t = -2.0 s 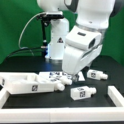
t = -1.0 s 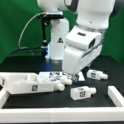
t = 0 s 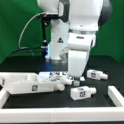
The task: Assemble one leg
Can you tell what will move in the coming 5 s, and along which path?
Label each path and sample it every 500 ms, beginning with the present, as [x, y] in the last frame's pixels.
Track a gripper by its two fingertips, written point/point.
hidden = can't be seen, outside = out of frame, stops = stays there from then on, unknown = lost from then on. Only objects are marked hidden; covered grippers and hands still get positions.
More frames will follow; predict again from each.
white table leg: [83, 93] [83, 93] [83, 93] [84, 90] [86, 73] [85, 73] [84, 77] [81, 78] stops
gripper: [77, 84]/[80, 77] [81, 92]/[80, 85] [81, 99]/[79, 92] [81, 96]/[80, 93] [83, 73]/[84, 71] [82, 74]/[84, 72] [80, 80]/[82, 78] [76, 79]/[81, 73] [54, 64]/[61, 58] [52, 62]/[59, 57] [35, 61]/[45, 57]

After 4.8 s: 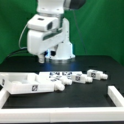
white square tabletop: [25, 83] [25, 83] [25, 83] [25, 83] [25, 83] [25, 83] [25, 83] [25, 83] [25, 79] [39, 76] [67, 82]
white table leg: [55, 84] [55, 84] [55, 84] [55, 84] [55, 84] [55, 84] [55, 84] [55, 84] [58, 83] [60, 83] hidden
gripper: [46, 62]/[55, 56] [29, 63]/[39, 58] [20, 65]/[33, 63] [10, 68]/[23, 65] outside/[8, 68] outside/[6, 71] outside/[13, 82] outside/[11, 84] [3, 84]/[5, 84] [11, 76]/[12, 75] [47, 87]/[48, 87]

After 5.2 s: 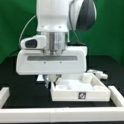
white square tabletop: [78, 87] [79, 89] [91, 99] stops
gripper: [50, 88]/[52, 88] [51, 90]/[53, 90] [63, 101]/[65, 101] [62, 103]/[65, 103] [57, 89]/[74, 90] [58, 79]/[78, 79] [65, 73]/[84, 73] [68, 70]/[86, 70] [76, 67]/[87, 66] [78, 70]/[86, 67] [83, 74]/[88, 70]

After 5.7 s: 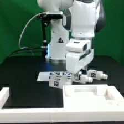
white table leg: [82, 78] [82, 78] [82, 78] [82, 78] [82, 76] [76, 72] [70, 70] [71, 71] [74, 71] [78, 74] [80, 79]
gripper: [78, 80]/[84, 75] [80, 78]/[86, 73] [80, 79]/[86, 74] [81, 82]/[86, 77] [83, 79]/[85, 77] [76, 73]/[75, 71] [72, 71]/[69, 69] [76, 72]/[70, 70] [83, 71]/[76, 70] [82, 73]/[75, 72] [83, 80]/[76, 79]

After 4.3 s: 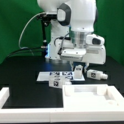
white table leg: [78, 72] [78, 78] [81, 79] stops
gripper: [83, 72]/[76, 72] [83, 78]/[76, 78] [86, 80]/[79, 79] [88, 81]/[77, 79] [89, 70]/[73, 67] [85, 70]/[72, 67] [82, 68]/[75, 64] [74, 66]/[77, 62] [70, 67]/[82, 63] [74, 67]/[91, 65] [77, 70]/[94, 69]

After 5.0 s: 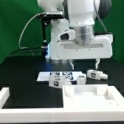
white table leg: [82, 79] [82, 79] [82, 79] [82, 79] [82, 79] [82, 79] [84, 79] [88, 72] [92, 60] [99, 57] [104, 64]
gripper: [77, 70]/[94, 69] [73, 68]/[90, 68] [74, 69]/[91, 69] [75, 72]/[92, 71] [74, 76]/[91, 76] [76, 77]/[92, 77] [80, 78]/[90, 78] [84, 67]/[92, 66] [86, 60]/[94, 59] [98, 52]/[107, 51] [94, 62]/[103, 60]

